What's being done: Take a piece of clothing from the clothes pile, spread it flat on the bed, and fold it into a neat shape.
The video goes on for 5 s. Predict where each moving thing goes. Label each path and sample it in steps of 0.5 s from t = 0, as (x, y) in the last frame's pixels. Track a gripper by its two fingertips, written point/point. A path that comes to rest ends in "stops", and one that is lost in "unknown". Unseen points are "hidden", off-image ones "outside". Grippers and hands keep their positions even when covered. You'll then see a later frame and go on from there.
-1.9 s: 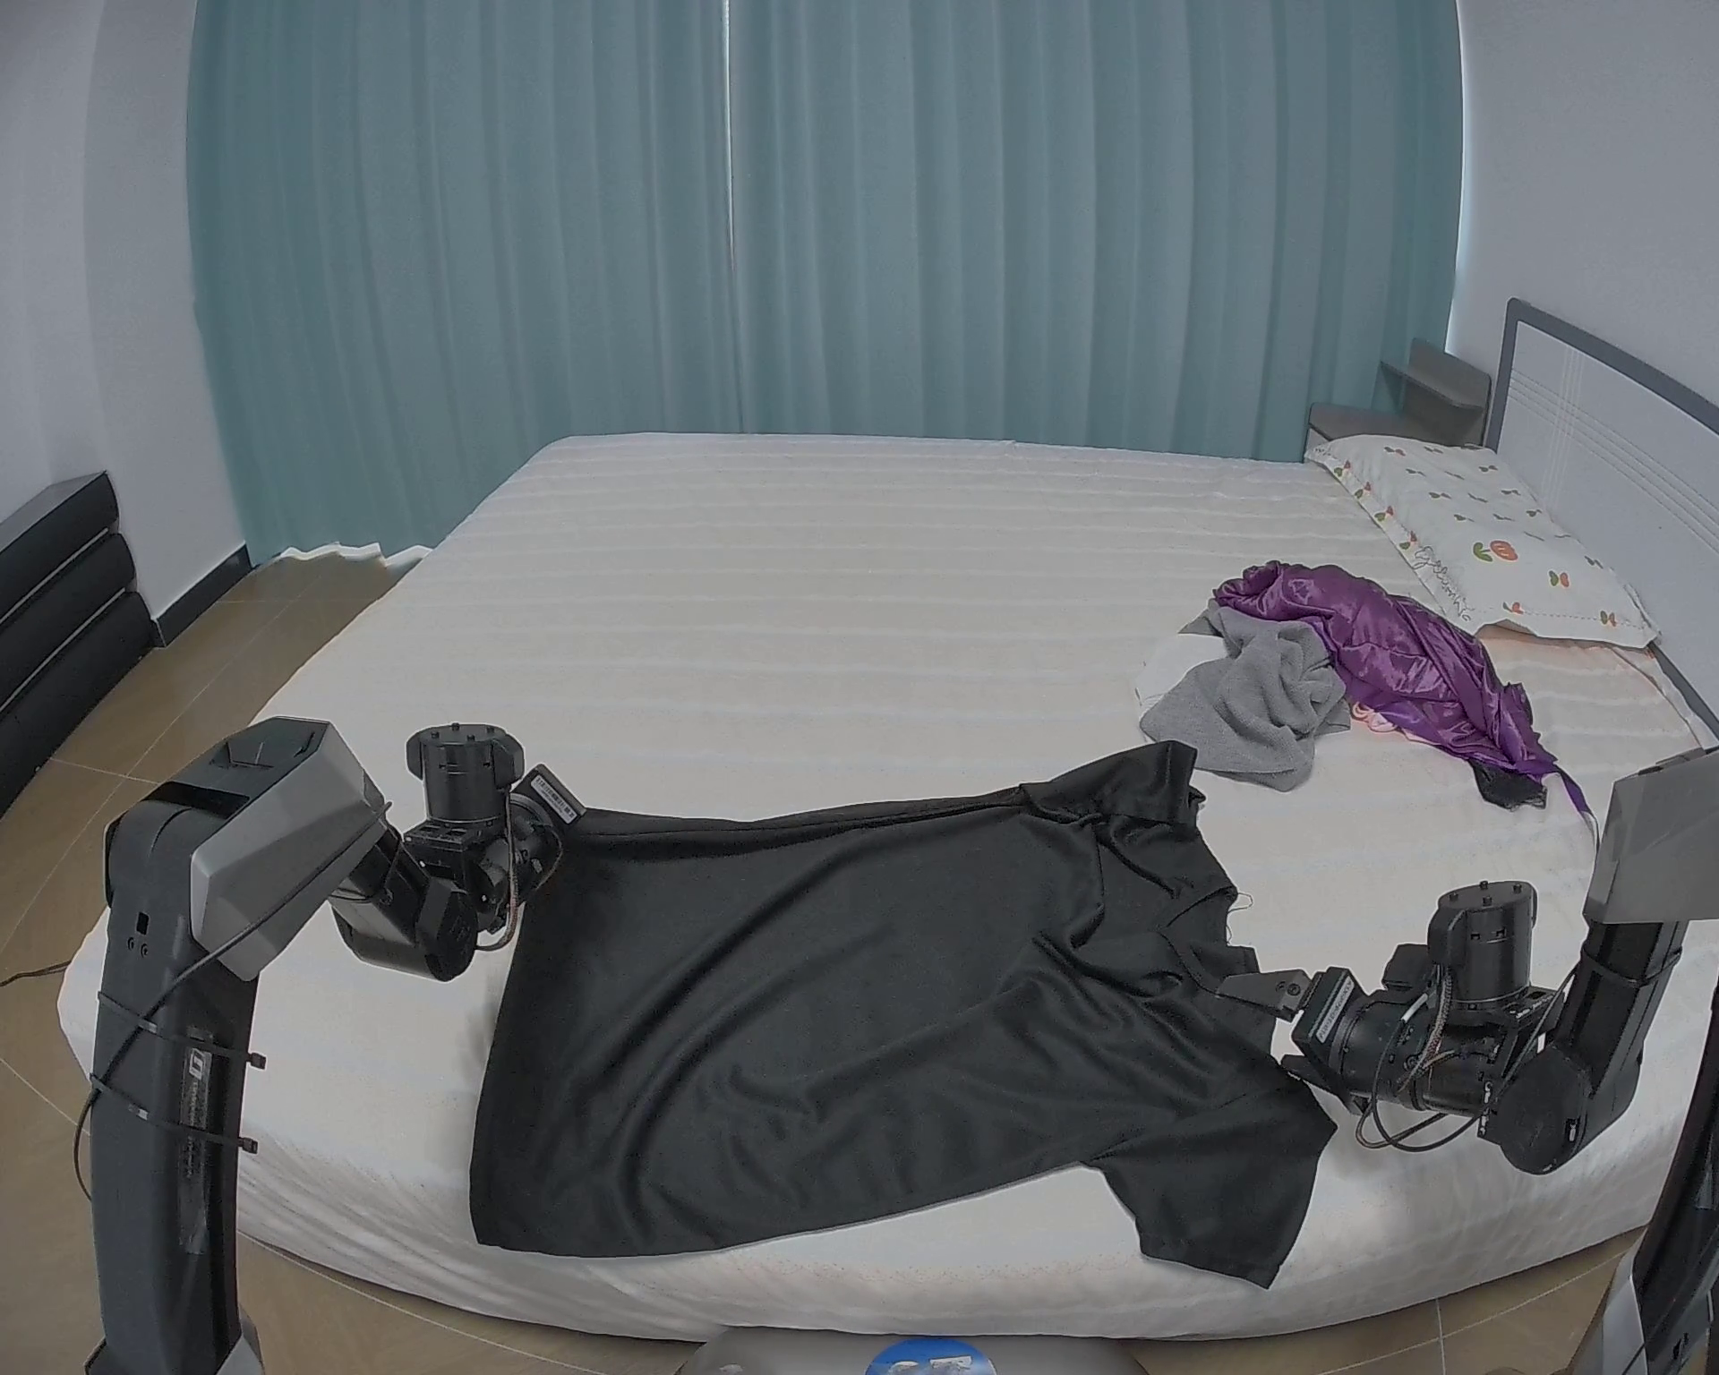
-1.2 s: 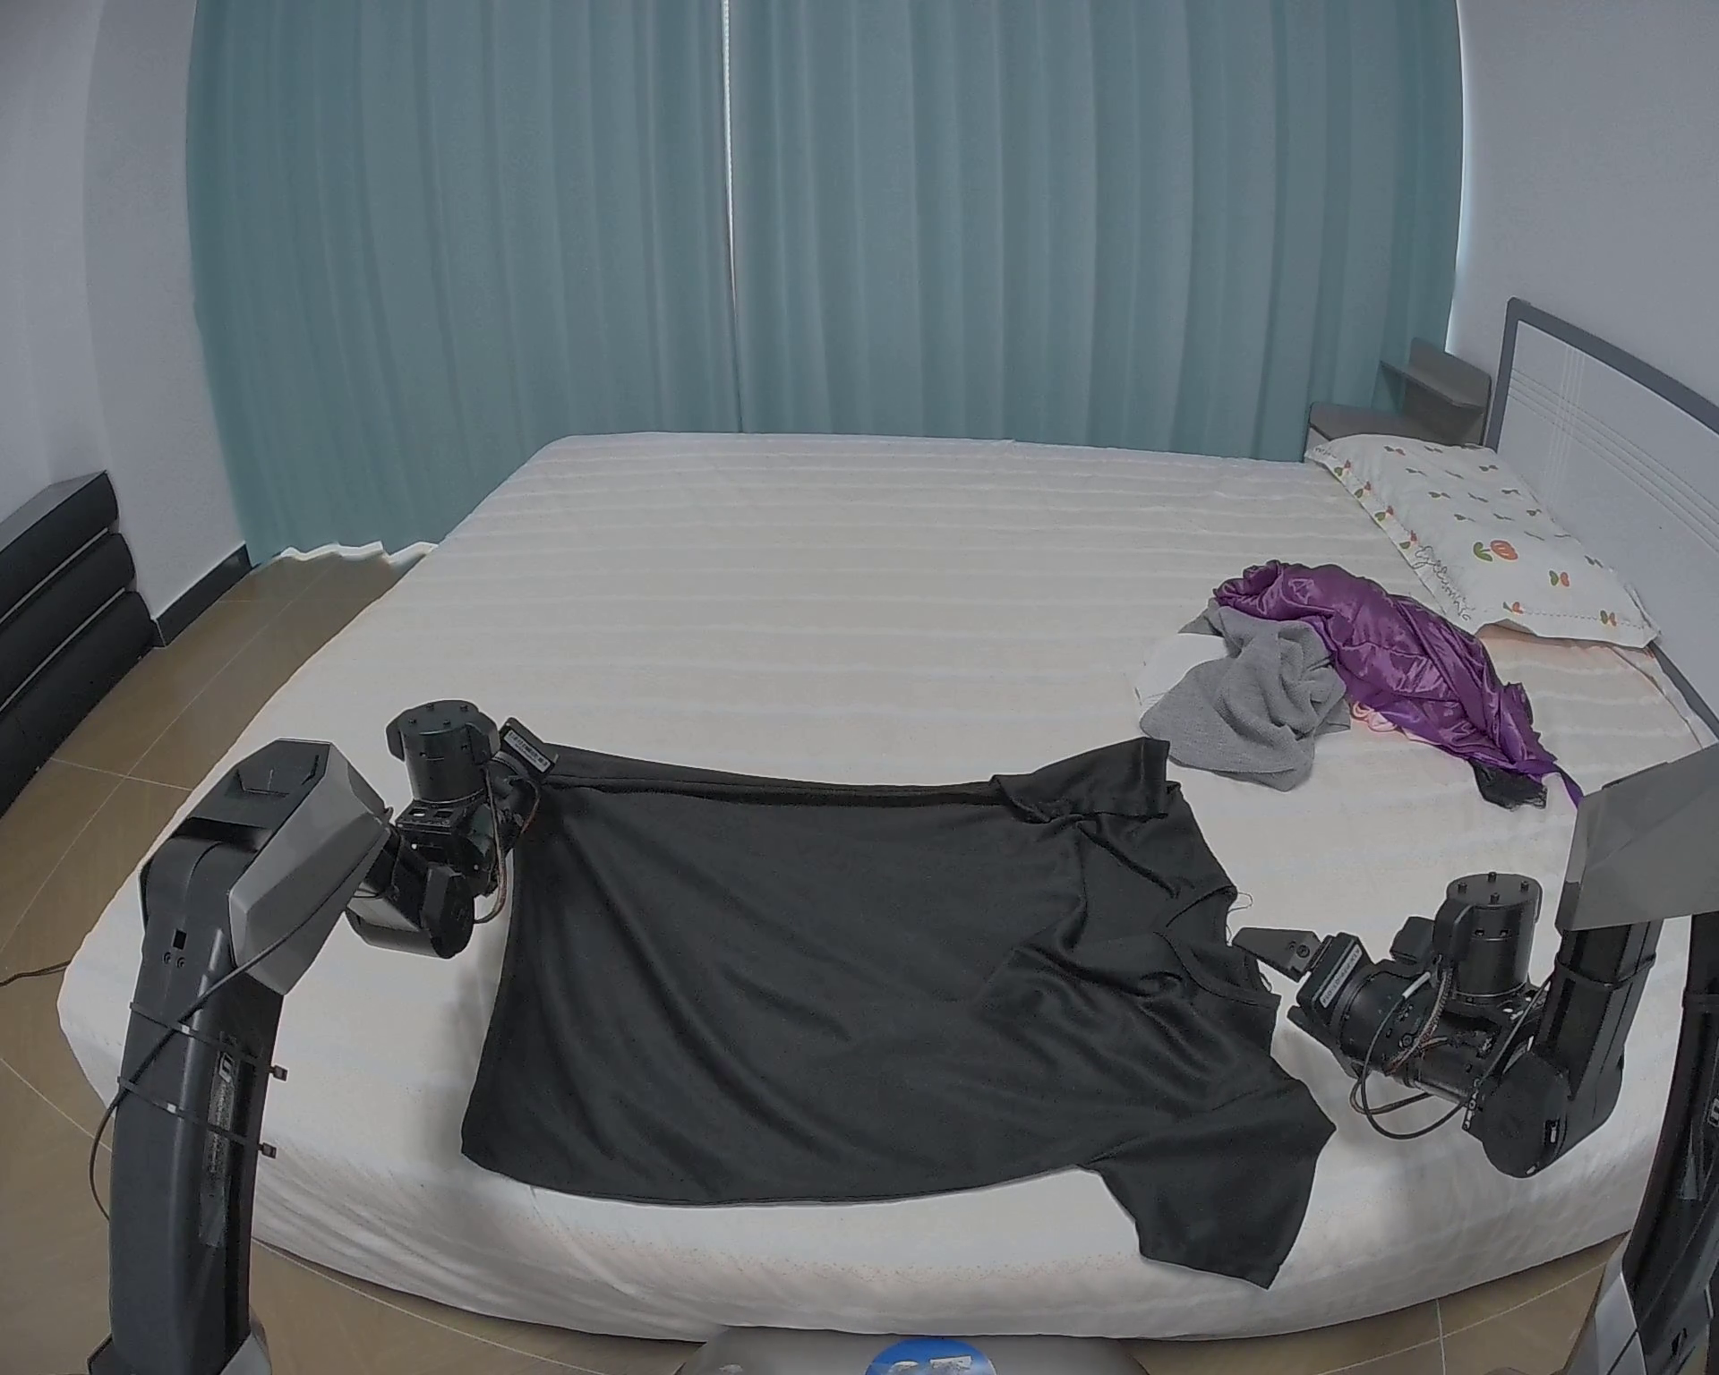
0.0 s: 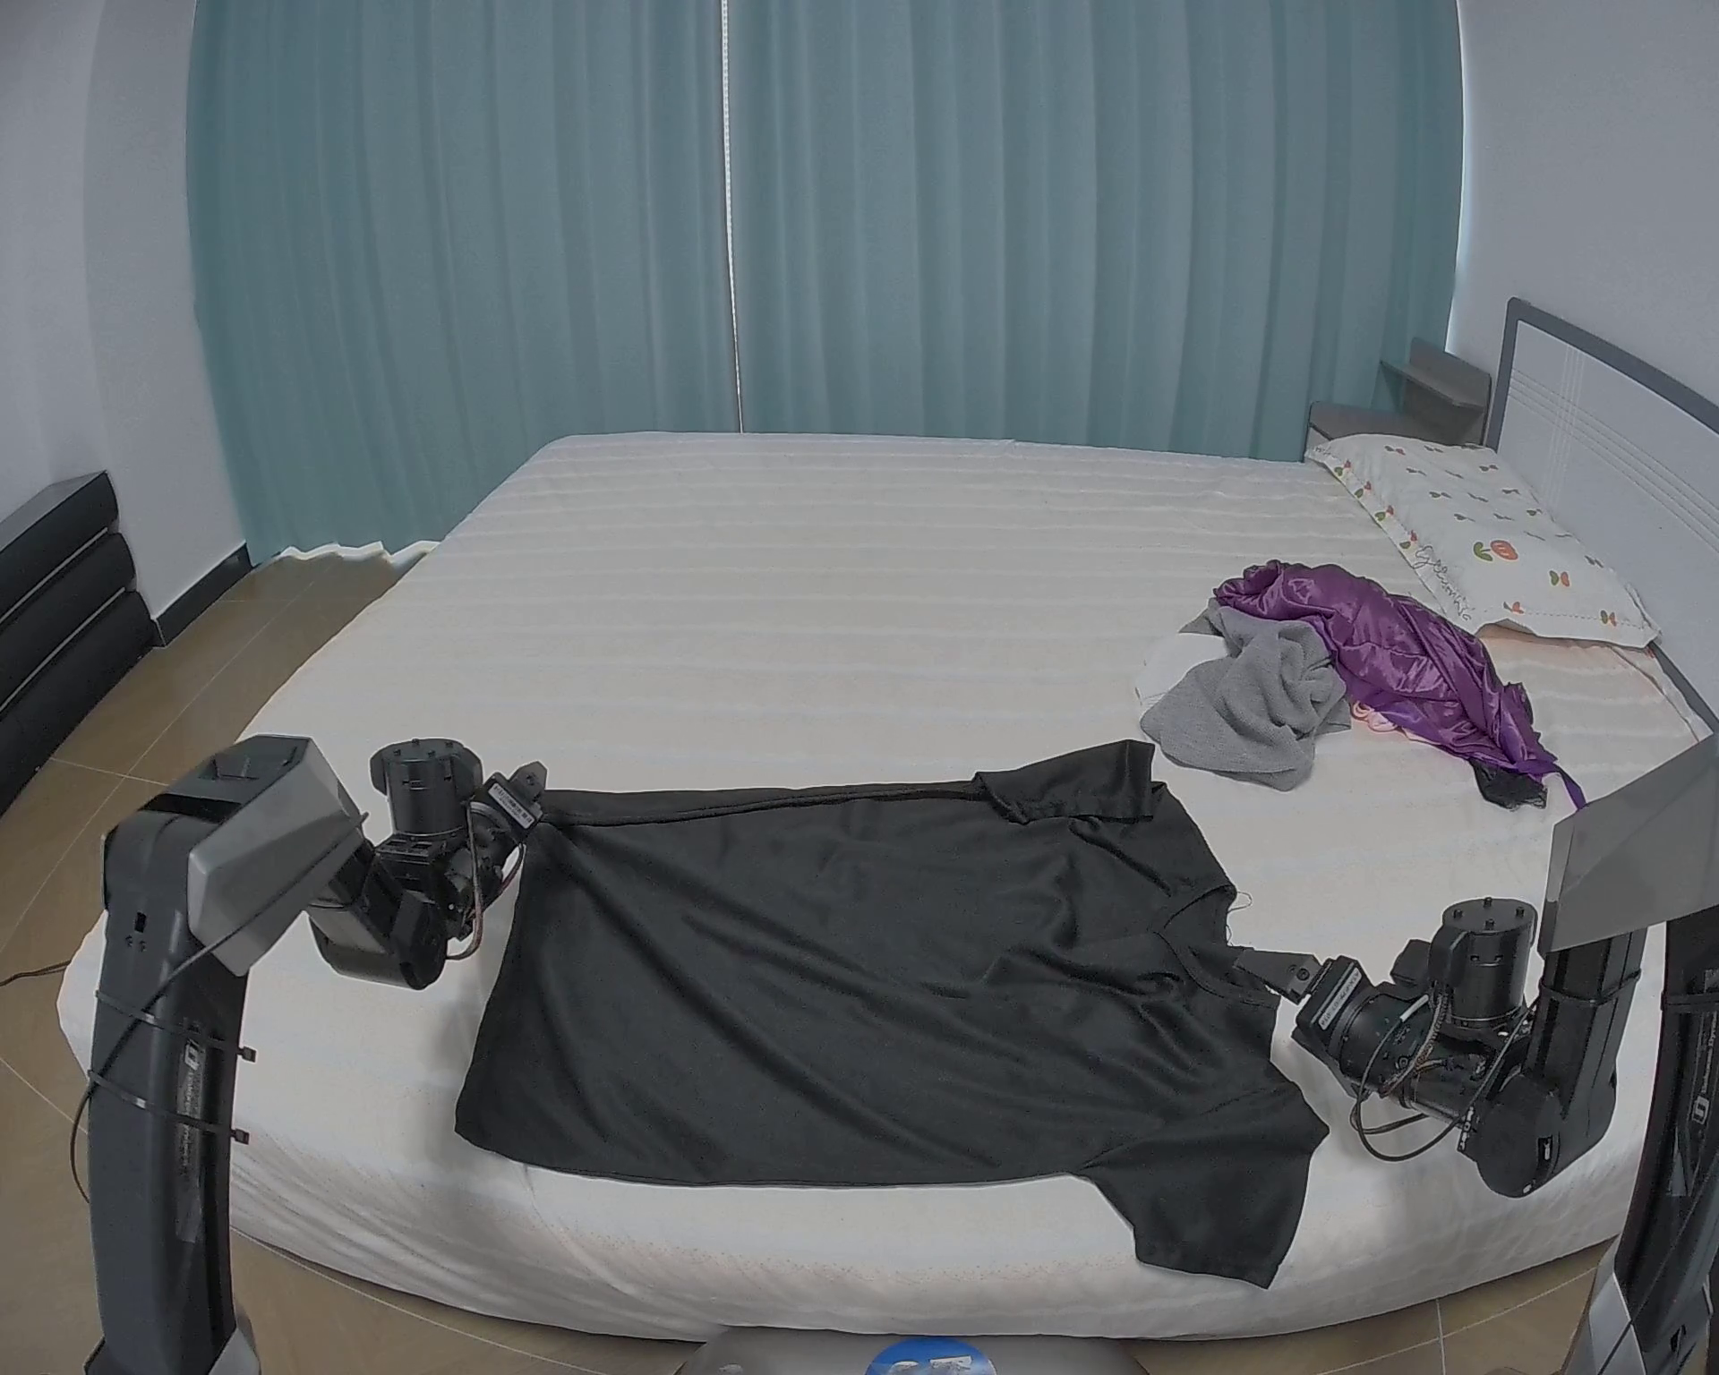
black T-shirt: (892, 983) (892, 983) (875, 965) (858, 946) (839, 947) stops
robot's left gripper: (474, 840)/(536, 770) (460, 942)/(536, 864) (479, 1003)/(554, 919) (481, 1023)/(559, 937) (439, 1093)/(515, 1010) (409, 1118)/(483, 1043) (398, 1138)/(476, 1069) (405, 1114)/(479, 1041) (424, 1090)/(432, 1082) (400, 1108)/(405, 1105) (385, 1101)/(390, 1097)
robot's right gripper: (1244, 962)/(1298, 1032) (1260, 959)/(1313, 1031) (1260, 961)/(1312, 1033) (1257, 967)/(1310, 1038) (1253, 970)/(1307, 1041) (1247, 980)/(1302, 1049) (1247, 984)/(1302, 1053) (1242, 992)/(1298, 1061) (1237, 1001)/(1295, 1068) (1213, 1038)/(1279, 1096) (1180, 1110)/(1240, 1141)

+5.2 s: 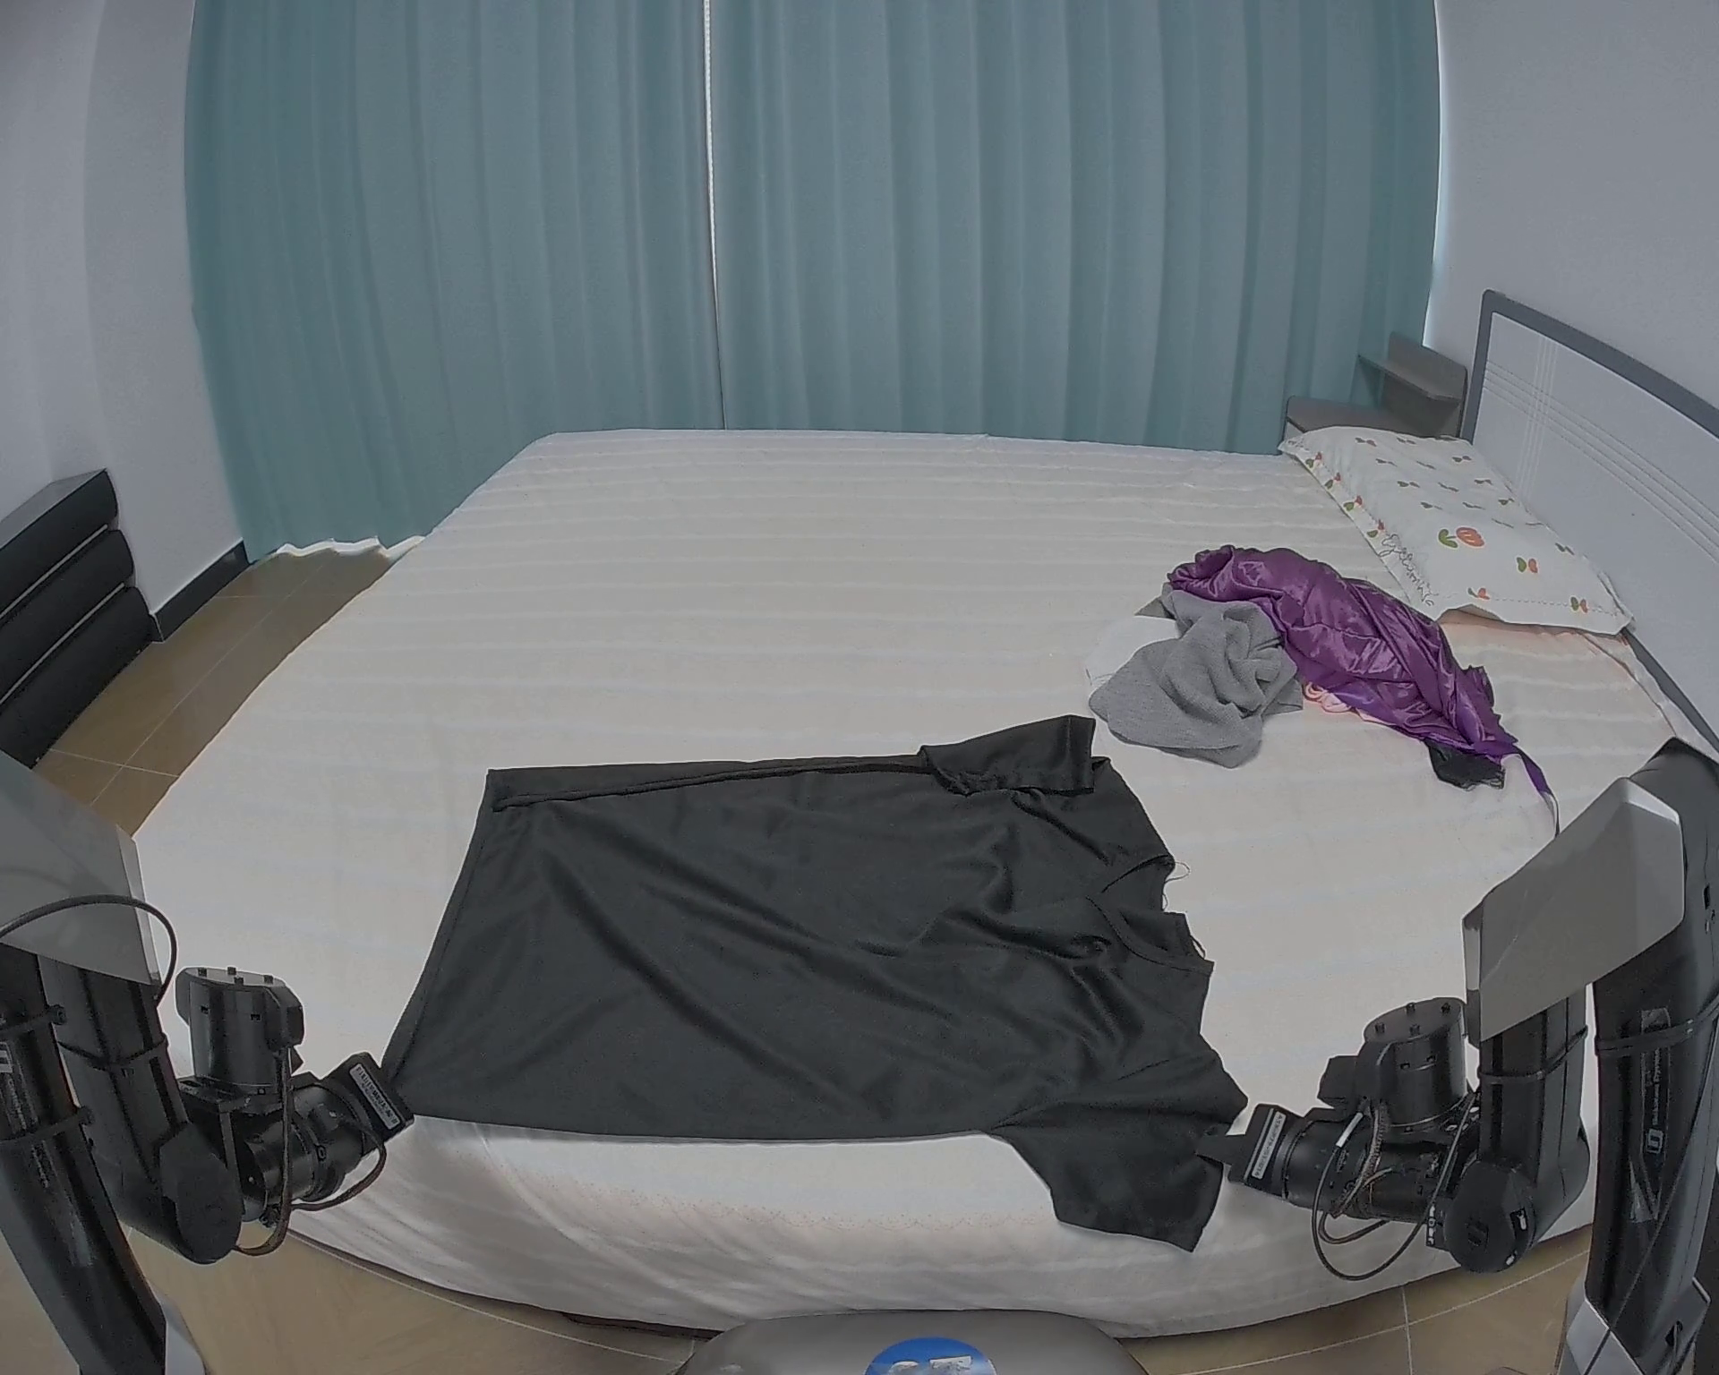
robot's left gripper: (385, 1101)/(390, 1097) (385, 1100)/(389, 1097) (361, 1111)/(366, 1109) (356, 1110)/(361, 1108) (356, 1111)/(362, 1108) (358, 1111)/(363, 1108) (356, 1120)/(361, 1118) (358, 1119)/(363, 1117) (358, 1120)/(364, 1118) (364, 1123)/(370, 1120) (333, 1120)/(421, 1069)
robot's right gripper: (1204, 1144)/(1213, 1147) (1228, 1166)/(1232, 1167) (1215, 1223)/(1221, 1224) (1164, 1187)/(1249, 1202) (1153, 1035)/(1228, 1074) (1214, 1049)/(1218, 1052) (1214, 1092)/(1233, 1104) (1186, 1000)/(1250, 1055) (1234, 994)/(1237, 998) (1249, 988)/(1254, 993) (1234, 955)/(1285, 1029)

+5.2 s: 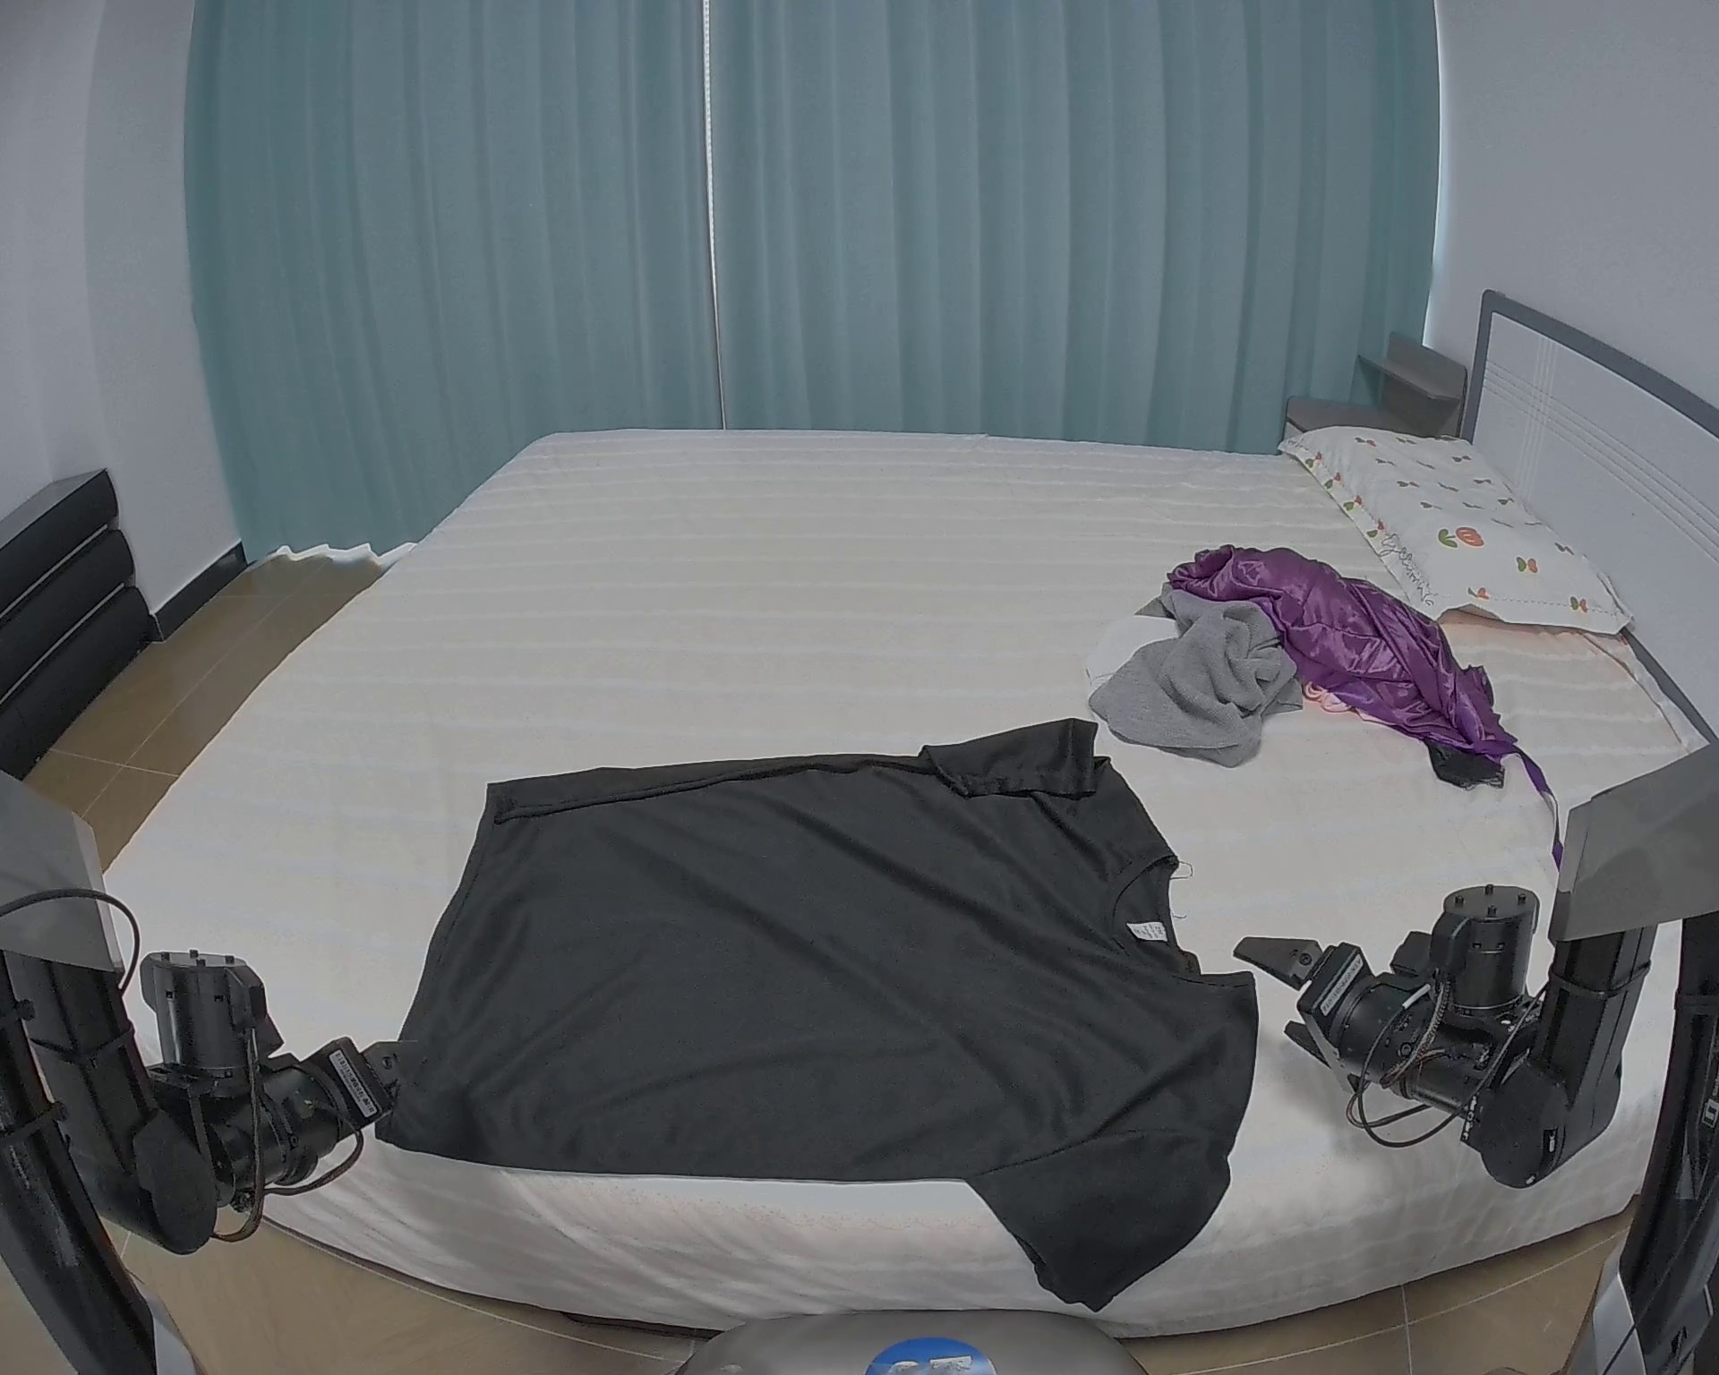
black T-shirt: (843, 977) (843, 975) (900, 975) (924, 1007) (928, 1042) stops
robot's left gripper: (330, 1104)/(416, 1051) (329, 1075)/(408, 1011) (332, 1074)/(410, 1010) (357, 1063)/(436, 997) (364, 1008)/(440, 938) (439, 889)/(516, 818) (499, 881)/(575, 811) (542, 835)/(617, 764) (573, 853)/(639, 772) (586, 879)/(656, 801) (584, 841)/(650, 764)
robot's right gripper: (1243, 950)/(1291, 1027) (1238, 956)/(1287, 1033) (1238, 956)/(1287, 1033) (1241, 948)/(1289, 1026) (1233, 949)/(1283, 1026) (1219, 961)/(1271, 1036) (1201, 981)/(1256, 1053) (1192, 991)/(1249, 1063) stops

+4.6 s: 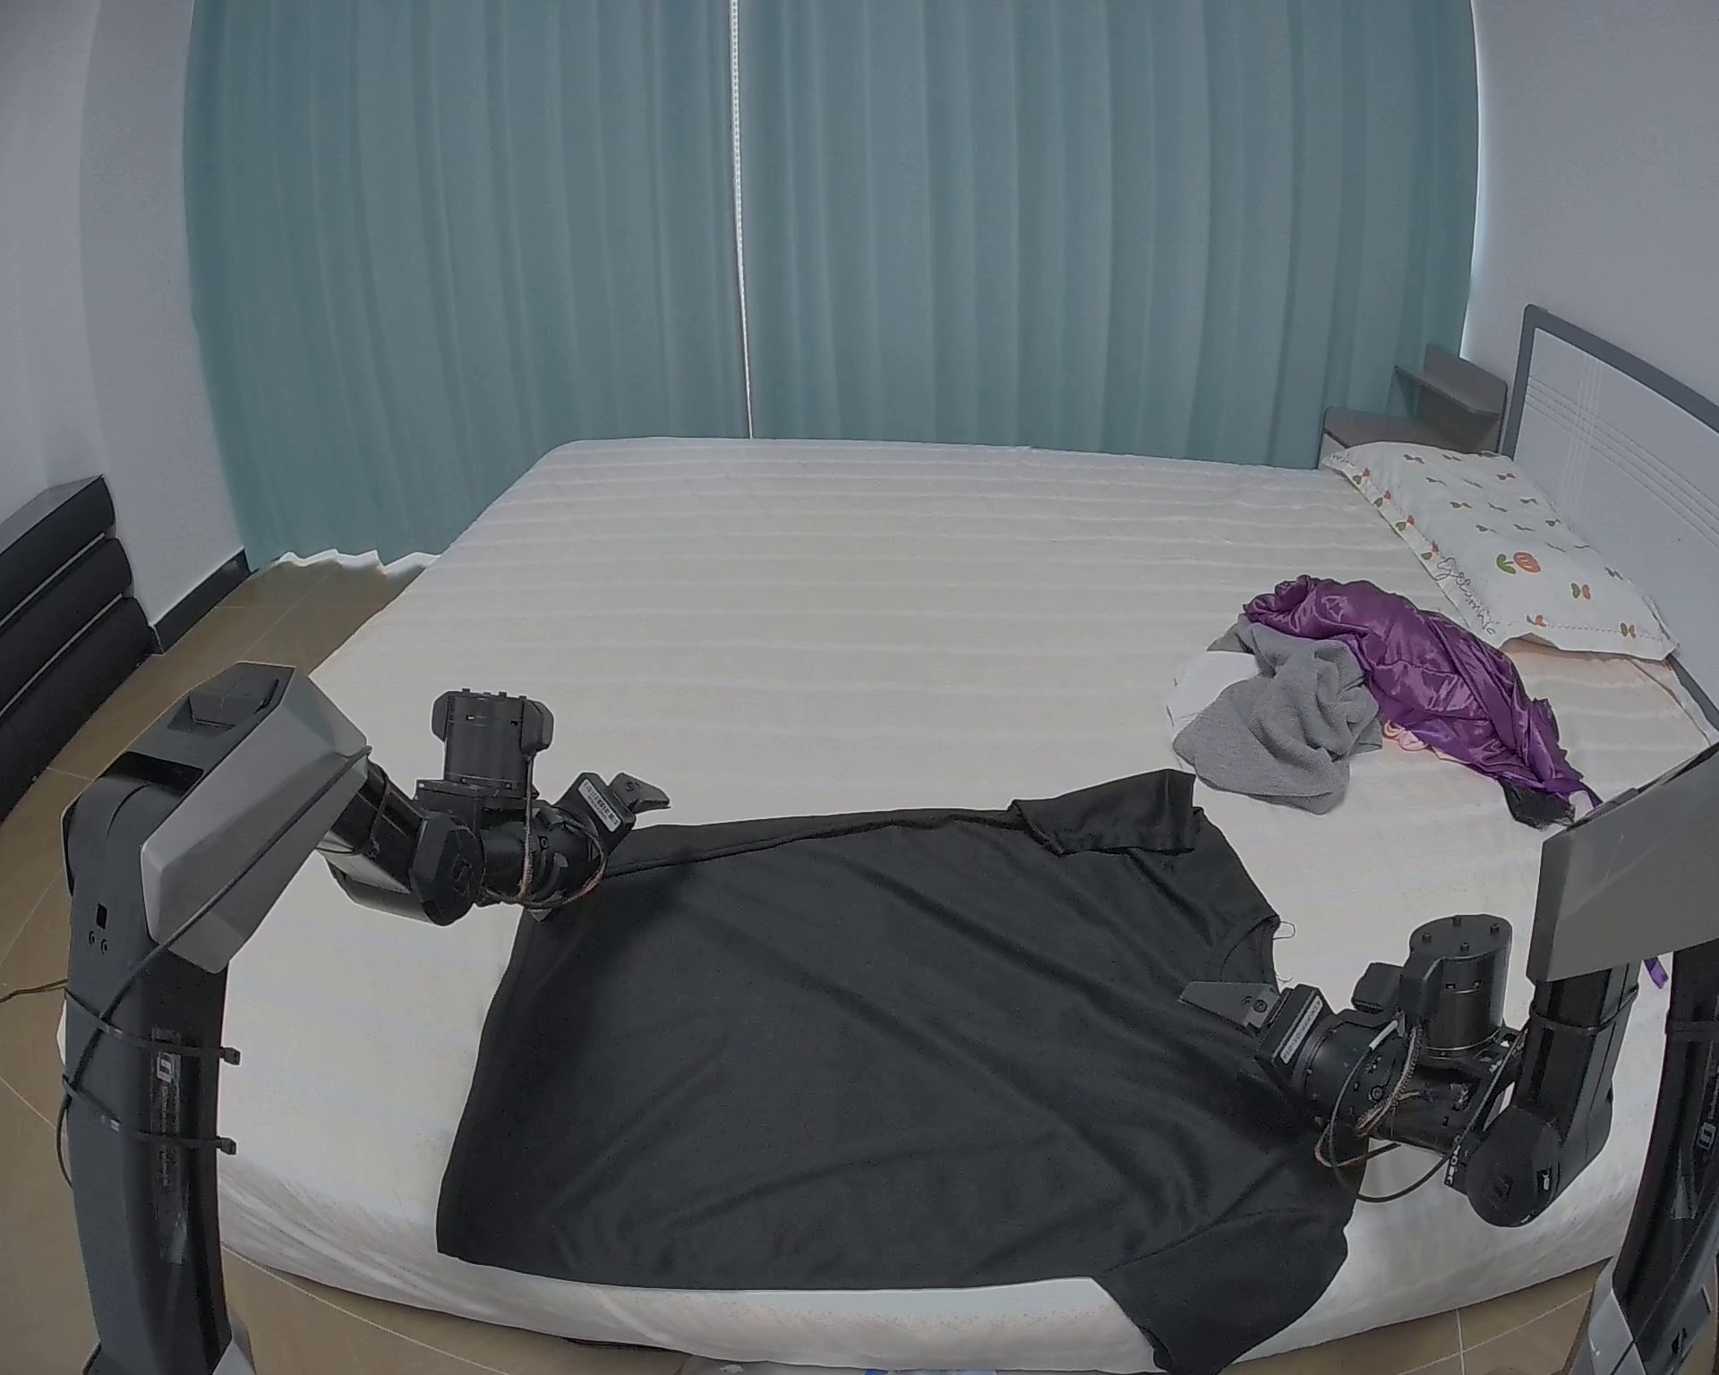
robot's left gripper: (588, 878)/(658, 800) (570, 819)/(634, 740) (517, 779)/(558, 690) (512, 821)/(569, 743) (537, 777)/(540, 773) (529, 773)/(533, 767) (531, 828)/(581, 750) (542, 808)/(562, 782) (539, 787)/(542, 783) (542, 796)/(545, 792) (539, 802)/(542, 798)
robot's right gripper: (1190, 995)/(1247, 1065) (1185, 994)/(1243, 1064) (1186, 996)/(1243, 1066) (1184, 999)/(1242, 1069) (1181, 981)/(1238, 1052) (1140, 902)/(1208, 968) (1096, 818)/(1172, 881) (1097, 784)/(1173, 839) (1111, 779)/(1185, 837) (1078, 797)/(1155, 859) (1052, 796)/(1125, 863)

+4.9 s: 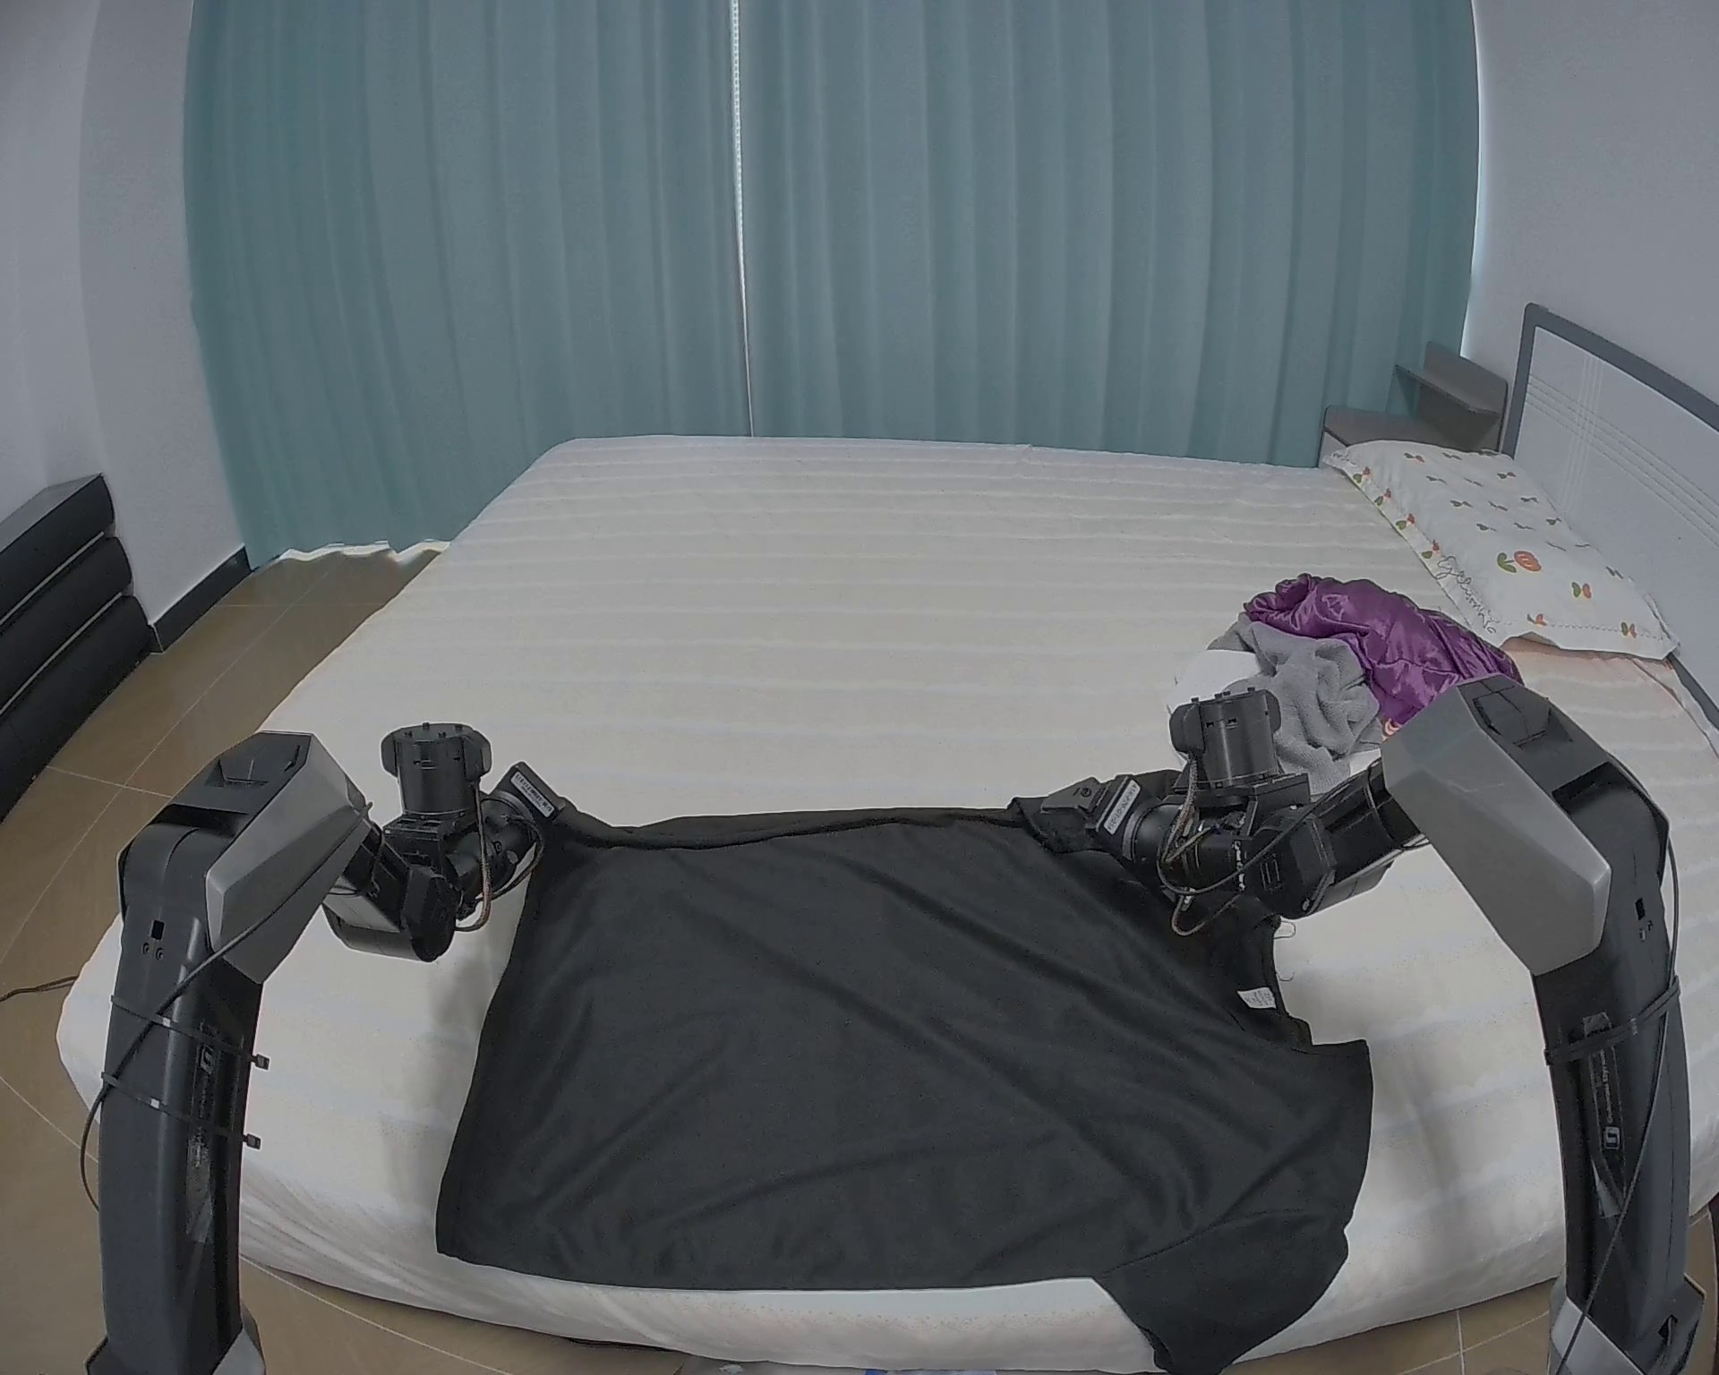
robot's left gripper: (540, 801)/(543, 797) (538, 803)/(542, 799) (538, 803)/(541, 799) (540, 805)/(544, 801) (541, 806)/(544, 802) (538, 795)/(541, 791) (525, 758)/(528, 754) (528, 775)/(542, 756) (526, 804)/(586, 734) (551, 830)/(627, 775) (590, 803)/(594, 800)
robot's right gripper: (1053, 808)/(1127, 876) (1053, 663)/(1118, 731) (1109, 668)/(1174, 730) (1138, 737)/(1208, 792) (1154, 769)/(1220, 823) (1194, 776)/(1197, 779) (1222, 732)/(1225, 736) (1226, 735)/(1230, 739) (1213, 758)/(1216, 761) stops

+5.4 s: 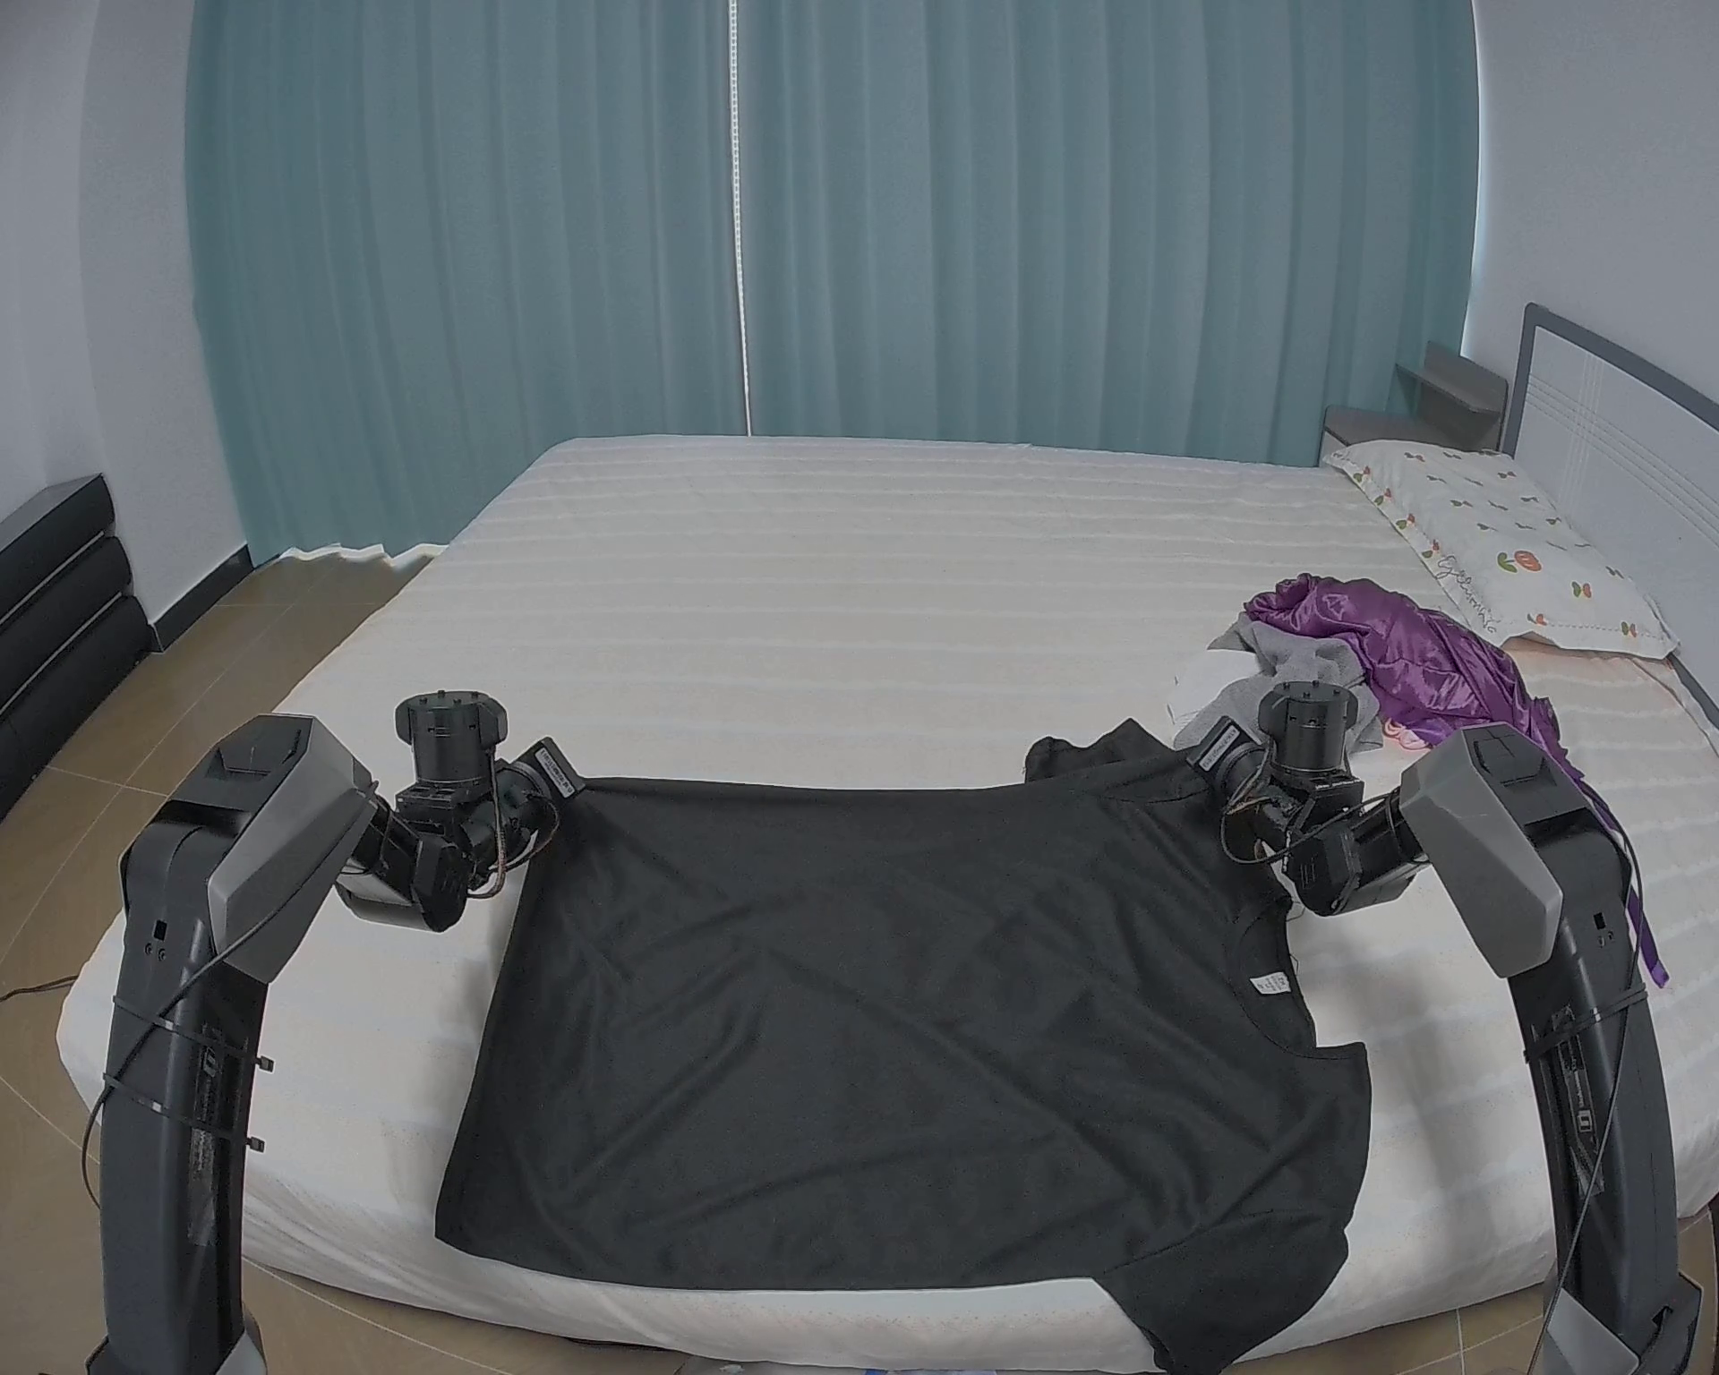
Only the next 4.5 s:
black T-shirt: (927, 1031) (924, 1013) (924, 1001) (924, 1014) (922, 1021) (921, 1023) (921, 1023) (921, 1023) (921, 1015) (919, 996)
robot's left gripper: (555, 773)/(559, 769) (540, 752)/(544, 749) (536, 745)/(539, 741) (543, 771)/(546, 767) (519, 815)/(582, 760) (479, 797)/(548, 733) (440, 802)/(512, 732) (444, 932)/(521, 852) (456, 1003)/(533, 921) (461, 1030)/(536, 947)
robot's right gripper: (1213, 750)/(1217, 753) (1214, 700)/(1217, 703) (1228, 677)/(1231, 681) (1218, 714)/(1221, 717) (1177, 724)/(1238, 778) (1211, 719)/(1279, 782) (1221, 794)/(1292, 862) (1221, 911)/(1291, 976) (1233, 976)/(1295, 1043) (1227, 1009)/(1290, 1074)

